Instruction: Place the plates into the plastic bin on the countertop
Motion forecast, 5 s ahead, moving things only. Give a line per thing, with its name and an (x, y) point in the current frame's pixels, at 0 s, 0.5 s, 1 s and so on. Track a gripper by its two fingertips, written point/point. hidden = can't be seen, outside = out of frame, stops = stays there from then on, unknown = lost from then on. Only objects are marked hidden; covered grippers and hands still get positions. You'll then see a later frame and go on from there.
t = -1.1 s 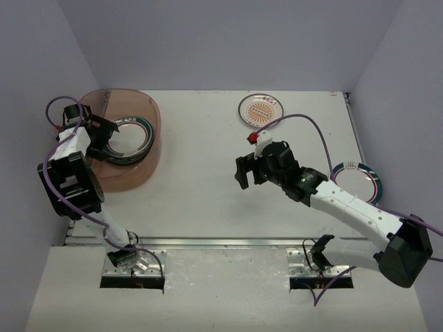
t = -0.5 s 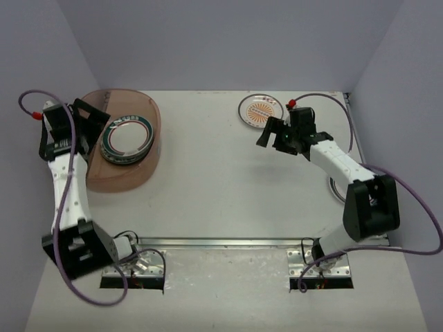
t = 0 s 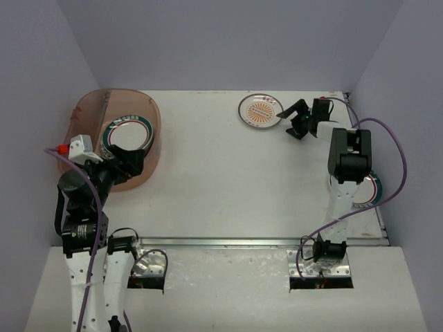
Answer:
white plate with orange sunburst: (260, 111) (262, 116) (226, 141) (213, 151) (144, 132) (120, 130) (127, 135) stops
robot's left gripper: (121, 156)/(143, 150) (126, 163)/(148, 157) (172, 151)/(188, 152) (197, 147)/(197, 147) (109, 118)/(110, 118) (107, 141)/(112, 131) (113, 150)/(124, 131) (102, 148)/(116, 128) (112, 141)/(133, 128) (127, 164)/(148, 153) (130, 163)/(151, 154)
robot's right gripper: (278, 115)/(287, 129) (276, 124)/(276, 124) (250, 142)/(250, 142) (238, 150)/(238, 150) (250, 157)/(265, 160) (256, 171)/(272, 171) (256, 171)/(272, 171) (265, 170)/(285, 171) (301, 165)/(324, 162) (329, 179)/(347, 172) (335, 186)/(335, 186)

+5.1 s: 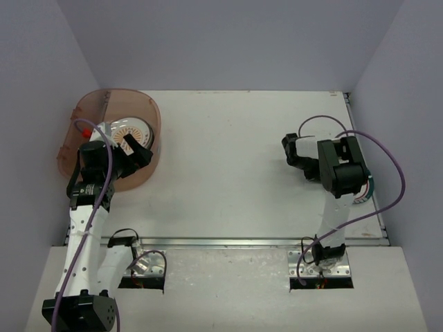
white plate with green rim: (349, 181) (260, 159) (189, 170) (170, 160) (135, 129) (117, 122) (123, 134) stops
robot's left gripper: (130, 162)/(151, 154) (137, 157)/(157, 149) (158, 160)/(173, 154) (168, 161)/(168, 161) (106, 124)/(106, 124) (100, 126)/(100, 126) (99, 143)/(105, 122) (103, 146)/(113, 127) (96, 144)/(109, 125) (99, 128)/(126, 118) (103, 152)/(133, 151)
robot's right gripper: (329, 180)/(329, 180) (258, 164)/(258, 164) (204, 190)/(204, 190) (196, 195)/(191, 177) (233, 171)/(249, 147) (229, 157)/(251, 146) (230, 161)/(251, 148) (232, 161)/(253, 149) (241, 153)/(265, 143) (291, 144)/(320, 142) (305, 170)/(334, 168)

